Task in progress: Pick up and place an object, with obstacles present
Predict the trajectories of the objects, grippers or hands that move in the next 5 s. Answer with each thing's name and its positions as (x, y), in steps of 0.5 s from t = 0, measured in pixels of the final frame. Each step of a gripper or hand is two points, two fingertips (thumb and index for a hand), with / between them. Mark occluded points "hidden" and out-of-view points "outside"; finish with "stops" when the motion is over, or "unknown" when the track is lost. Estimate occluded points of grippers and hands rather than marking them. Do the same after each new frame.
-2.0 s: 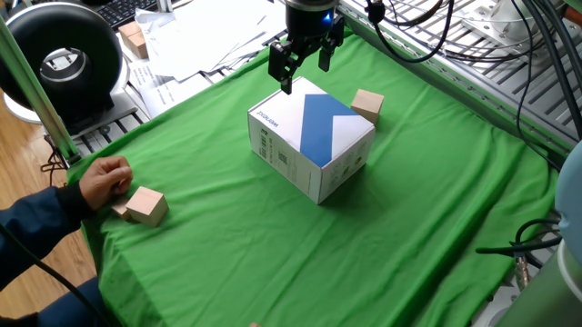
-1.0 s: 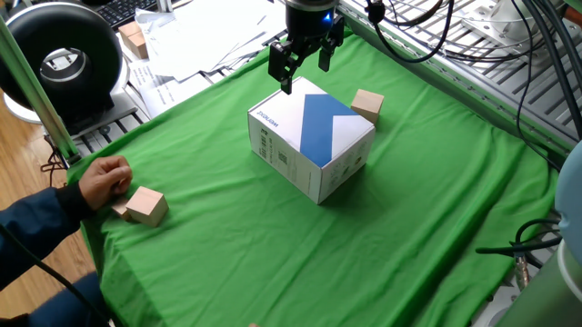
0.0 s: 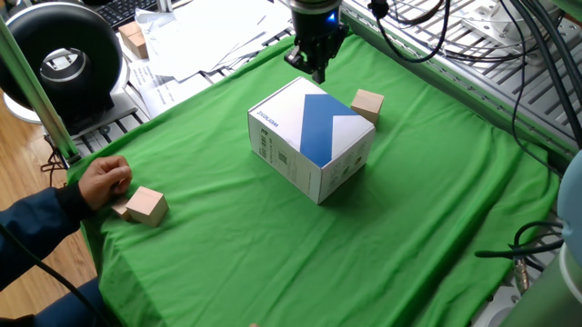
human hand: (130, 172)/(121, 187) (130, 172)/(121, 187) (131, 172)/(121, 187) (131, 172)/(121, 187) (131, 172)/(121, 187) (131, 172)/(121, 187) (40, 232)/(44, 221) outside outside outside outside
gripper: (318, 81)/(319, 81) (328, 79)/(329, 79) (328, 81)/(328, 81) (321, 80)/(321, 80) (312, 74)/(313, 73) (304, 71)/(304, 71) (292, 73)/(293, 73) (298, 72)/(299, 71) (332, 70)/(333, 70) (343, 82)/(344, 82) (352, 86)/(353, 85)

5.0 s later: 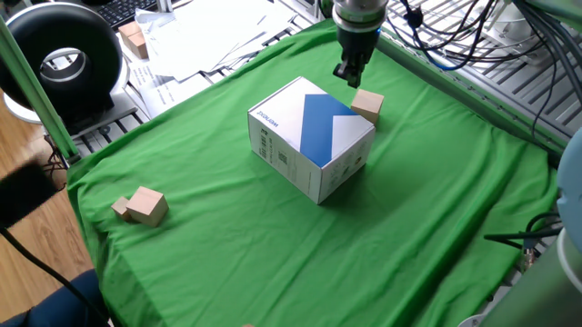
large wooden cube: (147, 207) (147, 207) (147, 207) (155, 217) (170, 261) (176, 278) stops
small wooden cube: (124, 209) (124, 209) (124, 209) hidden (160, 265) stops
smartphone: (18, 197) (105, 178) stops
human hand: outside (77, 184)/(74, 198) (71, 218)/(75, 211) (156, 233)/(166, 202) (155, 217)/(167, 204) (152, 208)/(162, 207) (151, 206)/(158, 209) stops
gripper: (352, 86)/(353, 85) (346, 102)/(362, 73) (349, 103)/(360, 74) (354, 107)/(365, 78) (362, 110)/(374, 82) (364, 113)/(377, 85) (363, 113)/(374, 86) (359, 112)/(371, 85) (357, 111)/(368, 85) (356, 110)/(366, 85) (355, 113)/(364, 93)

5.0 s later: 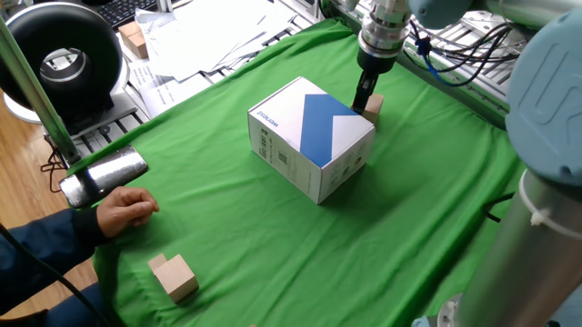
large wooden cube: (367, 109) (373, 108) (378, 102) (387, 92) (396, 87) (387, 85) (387, 87) (382, 97) (375, 114) (349, 139) (312, 157)
gripper: (355, 113)/(364, 91) (363, 108)/(363, 108) (370, 100)/(370, 99) (378, 89)/(378, 89) (386, 86)/(386, 86) (376, 83)/(376, 82) (375, 84)/(375, 84) (376, 92)/(376, 91) (364, 115)/(364, 115) (346, 135)/(347, 135) (312, 150)/(313, 150)

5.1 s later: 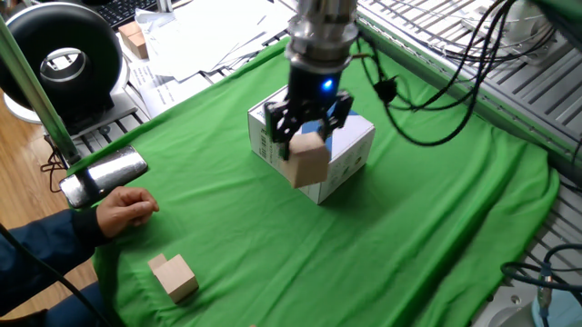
large wooden cube: (305, 161) (286, 173) (280, 182) (278, 187) (281, 187) (283, 186) (283, 184) (290, 183) (299, 179) (306, 172) (307, 172)
white and blue cardboard box: (311, 139) (311, 139) (311, 139) (311, 139) (313, 138) (313, 138) (312, 135) (313, 134) (319, 129) (326, 122) (327, 122)
gripper: (304, 154)/(305, 154) (284, 167)/(284, 167) (275, 177)/(275, 177) (275, 182)/(276, 182) (278, 182)/(280, 182) (275, 183)/(285, 180) (264, 181)/(293, 173) (267, 182)/(294, 173) (297, 171)/(320, 156) (312, 159)/(332, 140) (344, 146)/(344, 146)

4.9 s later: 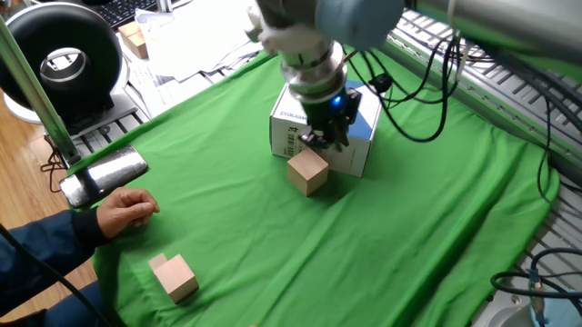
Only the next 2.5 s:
gripper: (339, 146)/(339, 146) (361, 129)/(361, 129) (369, 101)/(369, 100) (372, 83)/(373, 82) stops

